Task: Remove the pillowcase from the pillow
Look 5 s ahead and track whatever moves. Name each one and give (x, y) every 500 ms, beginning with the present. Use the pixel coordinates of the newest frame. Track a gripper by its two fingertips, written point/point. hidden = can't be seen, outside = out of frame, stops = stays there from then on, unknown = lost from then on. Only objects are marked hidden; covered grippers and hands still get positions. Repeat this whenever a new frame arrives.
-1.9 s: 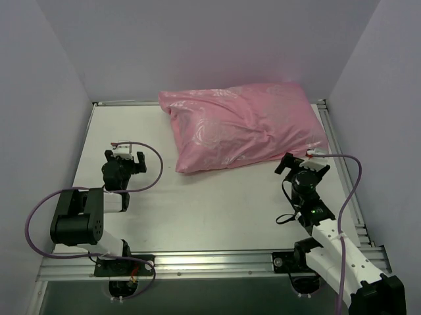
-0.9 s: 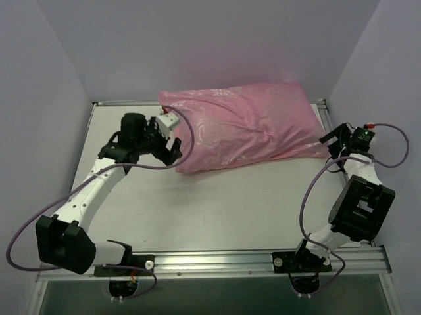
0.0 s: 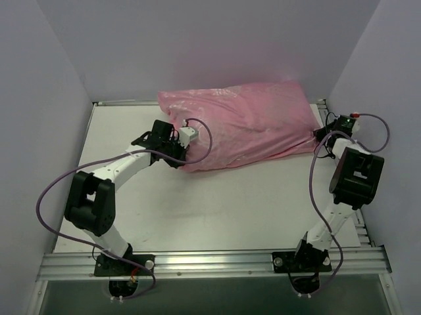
pink pillowcase: (241, 125) (241, 170) (239, 182) (227, 175) (224, 173) (216, 169) (204, 162) (201, 160) (202, 161) (196, 161) (172, 172)
robot's left gripper: (184, 163)/(184, 163) (140, 134)/(140, 134) (145, 150)/(145, 150) (145, 158)/(145, 158) (138, 166)/(138, 166) (137, 177)/(137, 177) (168, 203)/(168, 204) (195, 188)/(194, 211) (184, 141)/(196, 158) (186, 154)/(186, 154) (183, 166)/(183, 166)
robot's right gripper: (314, 132)/(314, 133) (352, 93)/(352, 94) (318, 110)/(320, 111) (274, 110)/(292, 116) (290, 126)/(316, 133) (263, 170)/(283, 177) (201, 101)/(218, 105) (203, 92)/(223, 95) (242, 158)/(263, 163) (243, 185)/(244, 185) (242, 128)/(255, 131)

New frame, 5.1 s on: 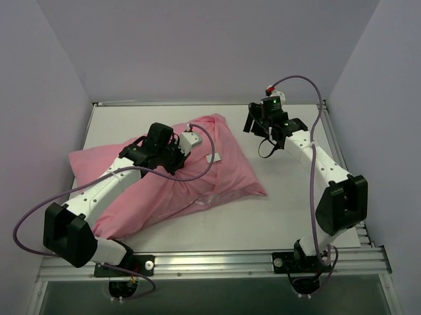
pink pillowcase: (166, 175) (166, 175) (166, 175) (156, 164) (152, 161) stops
white pillow: hidden hidden (168, 173) (157, 164) (153, 161) stops
robot's left gripper: (183, 166)/(183, 166) (183, 165)/(183, 165) (181, 164)/(181, 164) (153, 156)/(153, 156) (184, 146)/(192, 168) (214, 166)/(216, 183) (213, 165)/(216, 181) (212, 172)/(212, 172) (212, 171)/(212, 171) stops
robot's right gripper: (245, 127)/(257, 130) (215, 133)/(228, 134) (230, 138)/(233, 138) (240, 170)/(240, 170) (223, 179)/(223, 179) (223, 180)/(223, 180) (228, 178)/(228, 178) (227, 163)/(234, 167) (217, 151)/(228, 155) (215, 156)/(226, 159) (217, 159)/(225, 160)

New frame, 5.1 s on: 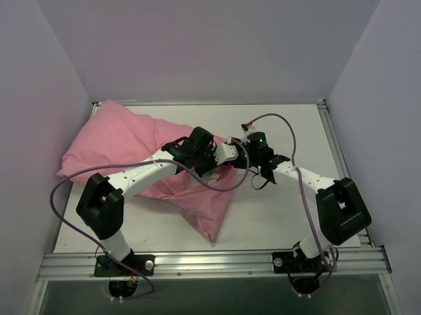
pink pillowcase: (149, 163) (150, 162) (149, 159) (144, 155) (143, 155) (141, 154) (141, 152) (138, 155) stops
white pillow: (150, 162) (151, 161) (151, 158) (147, 153) (147, 152) (145, 151) (143, 149) (140, 152) stops
robot's left gripper: (210, 169)/(210, 169) (208, 171)/(208, 171) (198, 173)/(198, 173) (204, 148)/(204, 148) (207, 147)/(207, 148) (202, 142)/(202, 142) (196, 127)/(196, 127) (192, 130)/(192, 131) (196, 133)/(196, 133) (196, 134)/(196, 134) (185, 127)/(201, 141)
robot's right gripper: (216, 160)/(225, 162) (237, 154)/(237, 154) (238, 155)/(238, 155) (232, 150)/(241, 154) (212, 153)/(224, 156) (210, 167)/(210, 167) (213, 187)/(213, 187) (214, 168)/(228, 170) (195, 161)/(213, 159) (180, 163)/(195, 160) (187, 163)/(187, 163)

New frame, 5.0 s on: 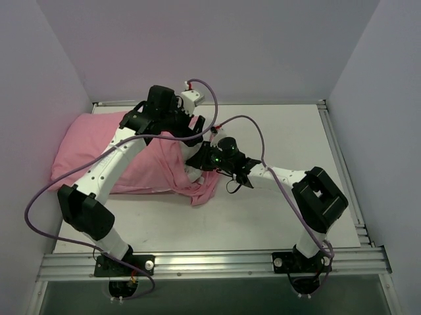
pink pillowcase: (135, 156) (133, 153) (132, 152) (133, 152) (134, 154) (130, 155) (124, 154) (126, 154) (124, 156) (125, 157) (121, 156)
white pillow: (138, 153) (137, 151) (137, 150) (141, 150) (149, 151) (145, 156) (137, 162) (139, 161) (137, 161) (138, 166) (140, 163)
robot's left gripper: (186, 126)/(202, 140) (157, 153)/(173, 170) (161, 162)/(176, 180) (160, 170)/(160, 170) (143, 177)/(143, 177) (108, 180)/(108, 180) (112, 184)/(113, 185) (112, 174)/(124, 185) (168, 142)/(178, 159) (189, 145)/(189, 146) (180, 137)/(180, 137)
robot's right gripper: (187, 163)/(187, 163) (187, 154)/(188, 154) (187, 151)/(188, 152) (193, 155)/(194, 155) (206, 164)/(207, 165) (222, 164)/(222, 164) (212, 180)/(216, 180) (190, 150)/(207, 153) (195, 154)/(195, 154) (195, 162)/(196, 162) (209, 168)/(210, 168)

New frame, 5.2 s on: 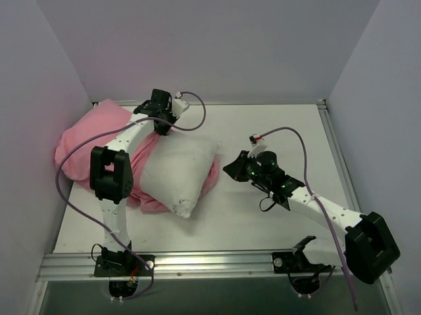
pink pillowcase: (120, 156) (116, 157) (117, 158) (124, 158) (144, 157) (149, 152) (147, 152) (143, 151) (142, 152) (147, 156) (146, 158)
white pillow: (141, 161) (137, 163) (136, 165) (143, 161) (166, 157) (172, 155) (173, 155) (171, 153) (173, 151) (186, 151) (187, 156)
robot's left gripper: (164, 131)/(164, 131) (166, 131)/(166, 131) (169, 133)/(169, 134) (161, 125)/(176, 138) (143, 142)/(158, 159) (157, 172)/(169, 189) (165, 178)/(167, 181) (167, 179)/(167, 179) (160, 175)/(160, 175) (141, 168)/(141, 168) (139, 175)/(140, 176)
robot's right gripper: (223, 168)/(223, 168) (217, 163)/(225, 163) (183, 162)/(199, 166) (188, 159)/(189, 160) (224, 143)/(225, 143) (230, 133)/(248, 139) (213, 182)/(235, 181) (208, 188)/(228, 190) (218, 170)/(219, 170) (247, 166)/(247, 166) (252, 184)/(253, 184)

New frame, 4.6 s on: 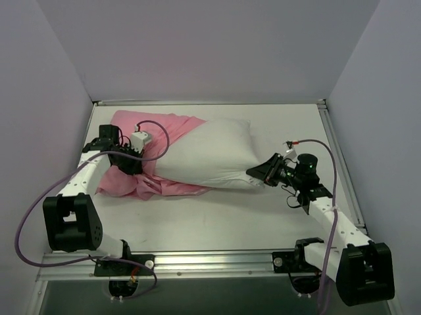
pink pillowcase: (147, 156) (146, 159) (146, 161) (137, 170) (125, 181) (119, 187) (112, 187) (106, 188) (116, 194) (142, 189) (155, 180)
white pillow: (187, 154) (186, 157) (185, 159) (177, 171) (169, 185) (167, 191) (161, 189) (159, 189) (170, 191) (193, 187) (204, 183)
robot's left gripper: (140, 172)/(140, 172) (143, 180)/(144, 180) (140, 184)/(142, 186) (143, 154)/(154, 172) (179, 147)/(188, 164) (177, 147)/(185, 156) (163, 145)/(163, 145) (138, 144)/(138, 144) (140, 143)/(152, 151) (118, 123)/(138, 136) (102, 203)/(121, 212)
robot's right gripper: (248, 172)/(248, 173) (256, 180)/(257, 181) (230, 119)/(248, 121) (203, 148)/(218, 146) (197, 175)/(211, 170) (198, 176)/(211, 173) (202, 177)/(202, 177) (205, 175)/(206, 175) (219, 173)/(220, 173) (244, 170)/(246, 171) (251, 169)/(252, 169)

